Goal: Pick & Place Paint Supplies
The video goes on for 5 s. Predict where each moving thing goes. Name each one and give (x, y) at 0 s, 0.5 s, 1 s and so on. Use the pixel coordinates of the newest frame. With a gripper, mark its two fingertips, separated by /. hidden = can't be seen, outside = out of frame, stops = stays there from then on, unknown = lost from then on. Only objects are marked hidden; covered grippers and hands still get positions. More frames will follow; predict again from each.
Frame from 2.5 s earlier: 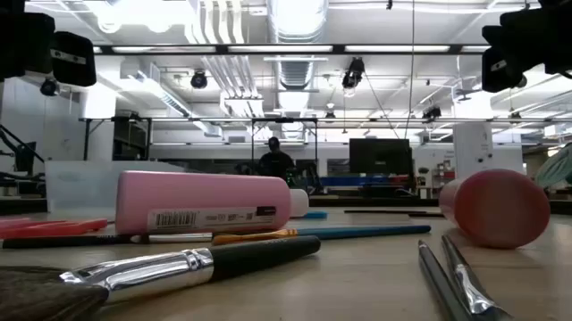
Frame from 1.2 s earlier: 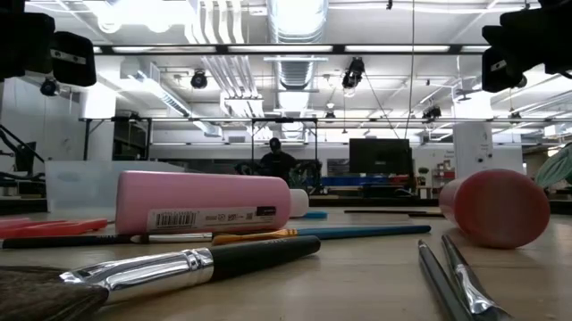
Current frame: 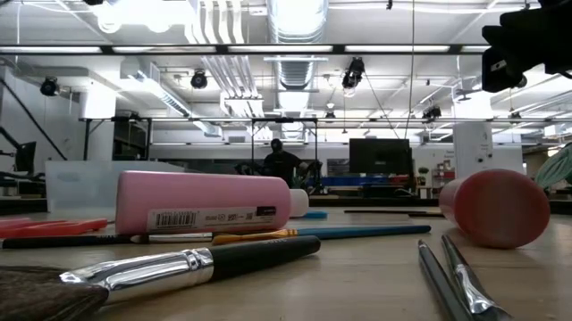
robot's left gripper: outside outside (231, 44)/(231, 44) (227, 100)/(227, 100) (227, 108)/(227, 108) (224, 131)/(224, 126) (229, 136)/(231, 124) (231, 169)/(223, 165) (235, 187)/(229, 188) (227, 213)/(220, 219) (226, 213)/(224, 216)

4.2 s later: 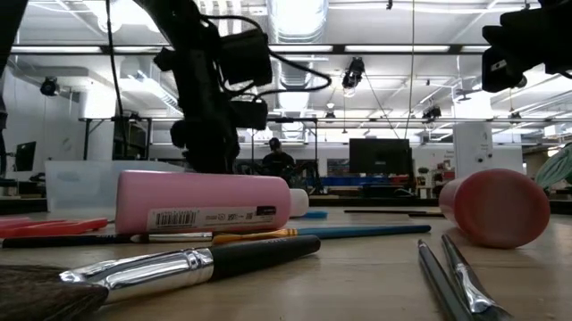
pink paint bottle: hidden hidden hidden (205, 172) (191, 114) (168, 100) (145, 114) (147, 138) (149, 161) (152, 170) hidden
robot's left gripper: (231, 201)/(224, 205) (227, 213)/(222, 218) (227, 213)/(224, 217) (233, 185)/(233, 185) (218, 112)/(226, 108) (175, 106)/(188, 103) (166, 122)/(176, 121) (170, 154)/(170, 158) (170, 174)/(167, 179) (174, 178)/(171, 183) (174, 176)/(171, 183)

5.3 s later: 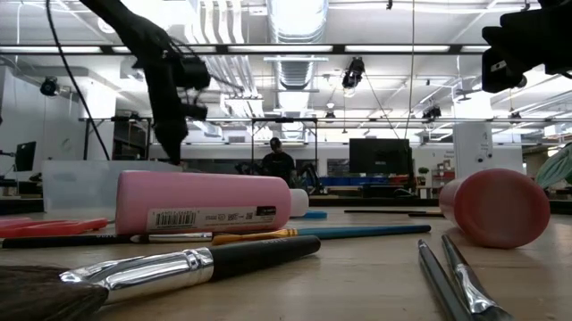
pink paint bottle with barcode: (208, 202) (208, 202) (208, 202) (208, 202) (208, 202) (209, 203) (210, 203) (210, 202) (209, 202) (218, 182) (189, 123)
robot's left gripper: (176, 157)/(178, 164) (204, 110)/(209, 112) (236, 62)/(243, 46) (263, 96)/(278, 76) (273, 130)/(290, 115) (269, 176)/(286, 169) (266, 201)/(284, 200) (256, 212)/(274, 211) (259, 216)/(272, 215) (262, 204)/(275, 203) (233, 129)/(240, 125)

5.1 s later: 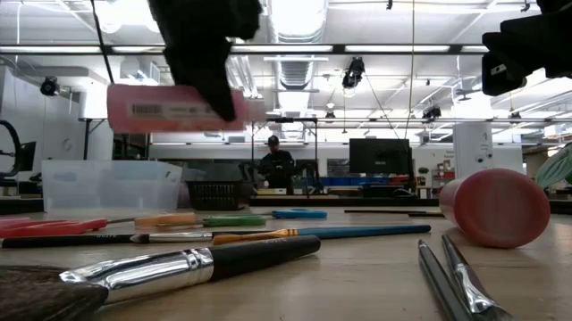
pink paint bottle with barcode: (181, 109) (167, 102) (161, 117) (160, 125) (159, 135) (153, 156) (153, 171) (153, 175) hidden hidden hidden
robot's left gripper: (225, 120)/(229, 117) (200, 113)/(200, 119) (184, 128)/(185, 134) (184, 135)/(185, 140) (181, 150)/(180, 156) (176, 168)/(173, 172) (178, 178)/(175, 183) (179, 177)/(174, 184) (179, 174)/(175, 181) (186, 132)/(196, 131) (202, 115)/(221, 104)

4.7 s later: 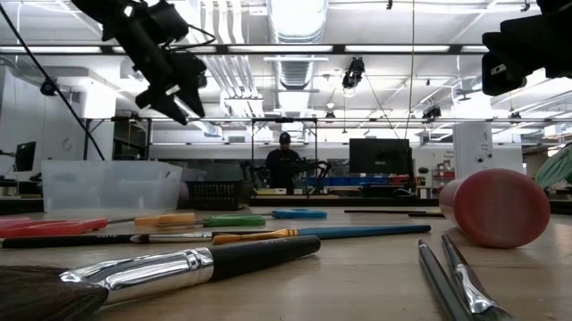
robot's left gripper: (188, 125)/(204, 117) (216, 96)/(235, 82) (223, 82)/(243, 65) stops
robot's right gripper: (501, 30)/(487, 38) (501, 30)/(487, 38) (501, 30)/(487, 38) (501, 30)/(487, 38) (501, 30)/(487, 38) (501, 25)/(487, 33) (496, 12)/(482, 21) (451, 41)/(443, 42) (443, 87)/(432, 84) (473, 103)/(439, 100) (501, 170)/(440, 156)

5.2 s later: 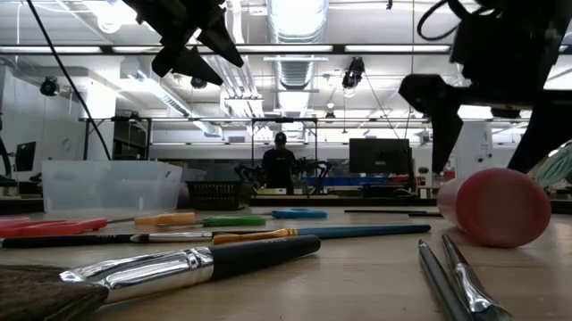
red paint bottle: (494, 207) (449, 206) (443, 205) (424, 189) (360, 131) (286, 119) (255, 166) (250, 181) (251, 187) (250, 191) (249, 196)
flat brush with silver ferrule: (468, 282) (460, 282) (457, 282) (455, 282) (462, 281) stops
slim dark-handled brush: (442, 284) (421, 283) stops
robot's right gripper: (502, 193)/(440, 176) (498, 228)/(437, 209) (489, 222)/(437, 206) (479, 218)/(440, 206) (384, 140)/(371, 136) (302, 137)/(302, 136) (273, 180)/(277, 176) (268, 193)/(273, 188) (270, 201)/(275, 195) (265, 200)/(274, 192) (263, 170)/(273, 165)

